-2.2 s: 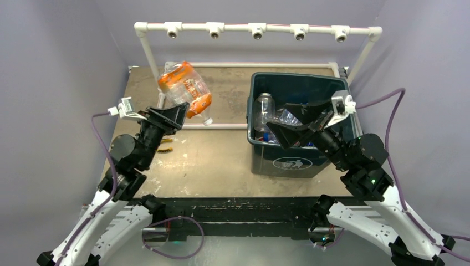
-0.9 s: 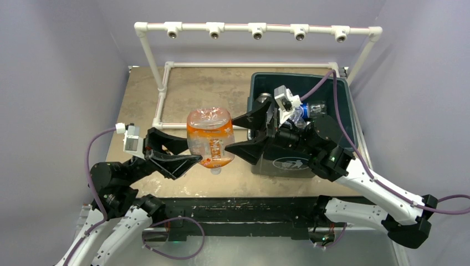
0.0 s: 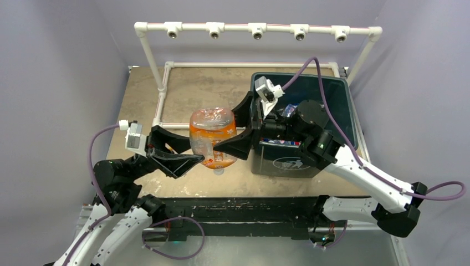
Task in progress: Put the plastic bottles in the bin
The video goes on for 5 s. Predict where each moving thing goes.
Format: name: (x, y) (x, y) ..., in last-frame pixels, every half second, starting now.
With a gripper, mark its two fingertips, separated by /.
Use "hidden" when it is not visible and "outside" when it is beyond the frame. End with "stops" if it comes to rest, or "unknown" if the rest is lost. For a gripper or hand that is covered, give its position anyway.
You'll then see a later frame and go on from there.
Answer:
large orange-label plastic bottle: (214, 139) (219, 137) (291, 113) (305, 94) (303, 97) (296, 103) (294, 110) (282, 114) (289, 110) (290, 110) (296, 112)
robot's left gripper: (202, 141)/(203, 153) (195, 131)/(200, 151) (182, 125)/(192, 142) (175, 101)/(195, 109) (148, 122)/(171, 122) (158, 117)/(179, 118) (200, 97)/(207, 117) (216, 100)/(208, 122) (243, 120)/(233, 141) (254, 127)/(250, 138) (253, 123)/(250, 135)
robot's right gripper: (214, 144)/(215, 122) (218, 140)/(218, 129) (286, 120)/(290, 105) (302, 88)/(313, 82) (295, 94)/(309, 92) (290, 101)/(302, 99) (292, 107)/(297, 98) (274, 117)/(274, 105) (293, 115)/(291, 103) (294, 115)/(292, 103) (299, 117)/(298, 105)

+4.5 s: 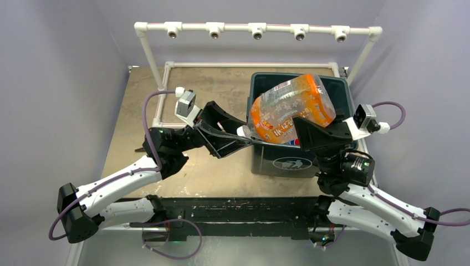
large orange-label plastic bottle: (290, 109) (297, 112) (297, 112) (302, 84) (306, 78) (307, 100) (305, 117) (309, 126) (313, 134) (306, 145) (288, 146)
dark green bin: (300, 123) (300, 123) (300, 123) (300, 123) (300, 123) (300, 123) (300, 123) (300, 123) (300, 123) (295, 129) (277, 130)
clear bottle with silver lid: hidden (264, 112) (264, 112) (264, 112) (264, 112) (264, 112) (264, 112) (264, 112) (264, 112) (263, 114) (248, 115)
crushed clear bottle: hidden hidden hidden (286, 124) (286, 124) (286, 124) (286, 124) (286, 123) (286, 123) (284, 127) (268, 129)
blue-label plastic bottle: hidden hidden hidden hidden (305, 111) (305, 111) (305, 111) (305, 111) (305, 111) (307, 120) (293, 122)
robot's left gripper: (254, 127)/(250, 138) (253, 123)/(251, 135) (260, 130)/(258, 137) (261, 98)/(263, 105) (279, 90)/(284, 95) (281, 105)/(288, 111) (252, 81)/(277, 95) (252, 90)/(277, 103) (243, 87)/(255, 93) (253, 94)/(255, 95) (238, 96)/(238, 96)
robot's right gripper: (294, 115)/(292, 103) (299, 117)/(298, 105) (299, 116)/(298, 105) (315, 107)/(325, 92) (352, 119)/(365, 111) (343, 121)/(358, 113) (343, 120)/(358, 113) (331, 109)/(352, 113) stops

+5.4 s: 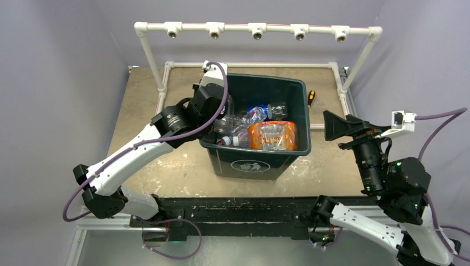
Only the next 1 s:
large orange-label plastic bottle: (269, 137) (259, 136) (259, 136)
dark green bin: (255, 125) (245, 125) (245, 125)
clear bottle with silver lid: (224, 115) (213, 117) (213, 117)
crushed clear bottle: (246, 124) (236, 124) (236, 124)
blue-label plastic bottle: (267, 112) (256, 111) (256, 111)
robot's left gripper: (208, 95)/(208, 95) (179, 93)/(200, 95) (134, 98)/(164, 90)
robot's right gripper: (325, 109)/(346, 113) (315, 111)/(336, 113) (327, 114)/(346, 112)

